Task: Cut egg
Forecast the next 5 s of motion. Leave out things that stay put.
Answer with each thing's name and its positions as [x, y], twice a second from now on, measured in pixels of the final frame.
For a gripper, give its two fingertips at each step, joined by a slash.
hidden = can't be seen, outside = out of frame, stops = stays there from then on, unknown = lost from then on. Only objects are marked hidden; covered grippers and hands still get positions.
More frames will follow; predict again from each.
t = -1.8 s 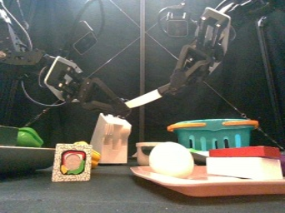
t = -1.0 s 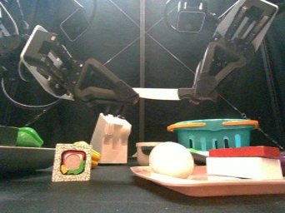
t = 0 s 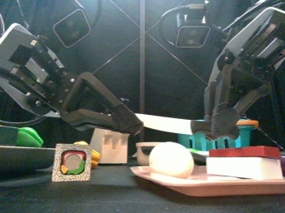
toy knife with white blade and black handle: [179, 126] [181, 132] [182, 135] [181, 135] [180, 133] [180, 133] [180, 138] [181, 144] [180, 148] [179, 151] [179, 154]
white egg: [171, 161] [171, 161] [171, 161] [171, 161] [171, 161] [170, 160] [168, 160] [166, 160] [164, 160] stops
red and white toy sushi block: [244, 163] [244, 163] [244, 163] [244, 163] [244, 163] [244, 163] [245, 163] [246, 163] [249, 163] [252, 164] [254, 164]
left gripper: [142, 129]/[140, 127] [144, 135]/[142, 134] [145, 139]/[142, 137] [144, 139]/[142, 138] [143, 137]/[141, 135] [143, 137]/[141, 135] [144, 142]/[142, 140] [145, 148]/[143, 146] [144, 151]/[141, 150] [140, 154]/[138, 152] [139, 156]/[136, 154]
right gripper: [219, 137]/[210, 135] [221, 143]/[212, 141] [221, 146]/[212, 145] [221, 146]/[212, 144] [220, 144]/[211, 143] [219, 145]/[210, 144] [219, 150]/[210, 149] [219, 156]/[211, 154] [218, 161]/[210, 159] [217, 166]/[209, 164] [217, 170]/[208, 168]

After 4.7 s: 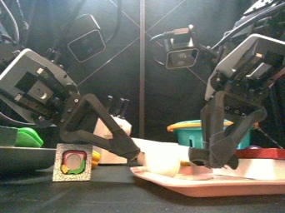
toy knife with white blade and black handle: [179, 152] [180, 155] [180, 157] [181, 160] [179, 160] [178, 160] [177, 160] [174, 160] stops
white egg: [162, 160] [162, 160] [161, 161] [161, 161] [159, 161] [157, 162] [155, 162] [153, 162] [150, 162] [148, 162] [152, 162]
toy sushi roll: [73, 162] [73, 162] [73, 162] [72, 163] [69, 163] [66, 163] [63, 163] [61, 163] stops
red and white toy sushi block: [253, 164] [255, 164] [256, 165] [257, 165] [256, 165] [254, 165] [253, 165] [250, 165] [248, 165] stops
pink tray: [215, 180] [214, 180] [214, 181] [213, 181] [212, 182] [210, 182] [208, 182] [207, 183] [205, 183] stops
left gripper: [139, 155]/[136, 153] [139, 156]/[136, 154] [139, 157]/[136, 155] [138, 159]/[136, 157] [134, 162]/[133, 159] [130, 164]/[130, 162] [126, 167]/[127, 164] [122, 169]/[124, 166] [118, 171]/[120, 168] [115, 172]/[118, 168] [114, 171]/[119, 166]
right gripper: [216, 168]/[208, 166] [217, 172]/[209, 170] [217, 175]/[209, 173] [217, 178]/[210, 176] [216, 178]/[208, 176] [214, 178]/[207, 175] [213, 177]/[206, 175] [210, 177]/[204, 174] [208, 176]/[202, 173] [207, 176]/[201, 174] [211, 179]/[205, 176]

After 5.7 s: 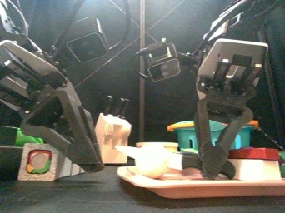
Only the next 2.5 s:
toy knife with white blade and black handle: [175, 160] [172, 154] [171, 151] [172, 152] [172, 155] [172, 163]
white egg: [152, 161] [151, 156] [150, 154] [150, 155] stops
left gripper: [96, 171]/[103, 166] [104, 159]/[110, 155] [111, 154]/[117, 150] [118, 157]/[122, 153] [123, 160]/[126, 157] [123, 167]/[127, 164]
right gripper: [211, 179]/[205, 176] [206, 170]/[202, 167] [204, 165]/[200, 162] [204, 165]/[200, 162] [204, 167]/[200, 164] [207, 177]/[202, 174]

